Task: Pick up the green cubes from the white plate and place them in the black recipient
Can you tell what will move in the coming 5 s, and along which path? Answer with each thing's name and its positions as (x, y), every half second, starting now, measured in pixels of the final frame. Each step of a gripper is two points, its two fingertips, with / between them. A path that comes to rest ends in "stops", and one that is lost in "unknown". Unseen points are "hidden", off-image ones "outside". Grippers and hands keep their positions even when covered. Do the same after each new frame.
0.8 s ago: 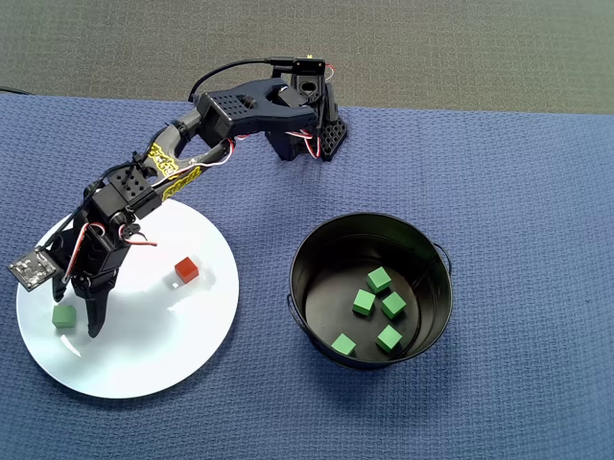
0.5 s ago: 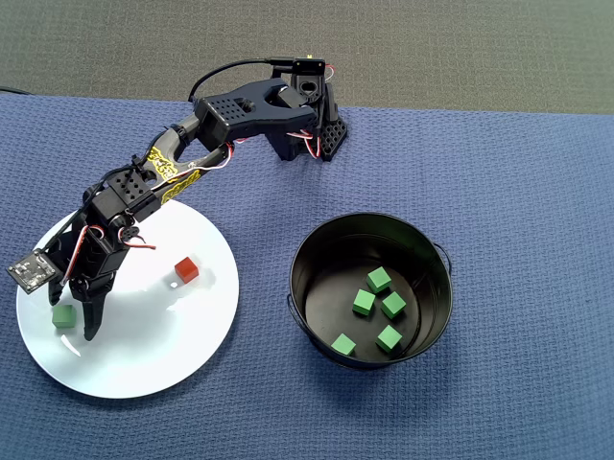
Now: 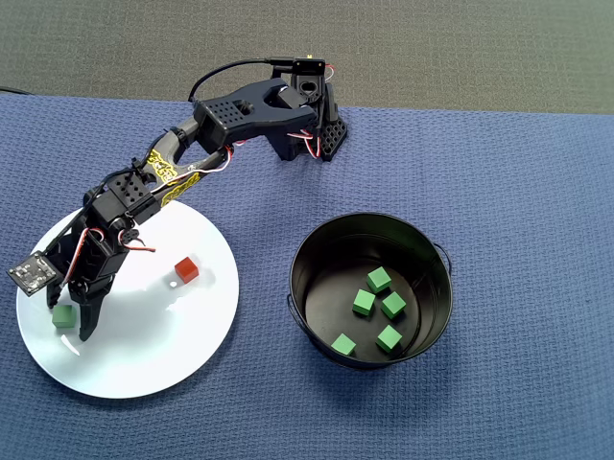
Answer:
green cube: (64, 316) (64, 316) (63, 316) (61, 315) (71, 304) (98, 282) (126, 261) (240, 255) (352, 272) (364, 299) (358, 317)
gripper: (48, 314)/(68, 335) (43, 316)/(62, 336) (47, 316)/(60, 331) (52, 315)/(58, 323) (54, 314)/(56, 317) (59, 308)/(61, 311) (77, 277)/(79, 280) (261, 239)/(261, 241) (357, 278)/(358, 281) (368, 274)/(377, 298) (306, 214)/(306, 214)

